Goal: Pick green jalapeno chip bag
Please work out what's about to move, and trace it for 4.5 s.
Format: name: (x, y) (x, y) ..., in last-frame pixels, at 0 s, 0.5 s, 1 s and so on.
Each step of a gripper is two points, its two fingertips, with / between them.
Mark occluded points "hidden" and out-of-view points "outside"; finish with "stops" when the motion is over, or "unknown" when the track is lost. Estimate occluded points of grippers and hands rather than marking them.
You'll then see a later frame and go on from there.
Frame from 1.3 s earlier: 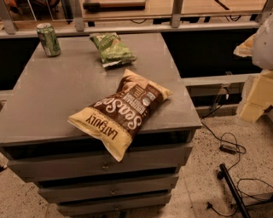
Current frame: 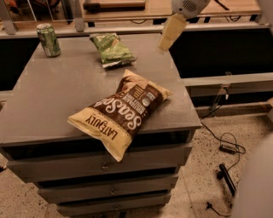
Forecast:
robot gripper with yellow fingers: (161, 52)/(162, 45) (136, 52)/(139, 46) (115, 51)/(119, 45) (101, 48)/(107, 43) (105, 53)/(110, 47) (109, 57)/(115, 50) (111, 61)/(117, 53) (115, 63)/(118, 55) (119, 59)/(120, 53) (121, 57)/(120, 52)

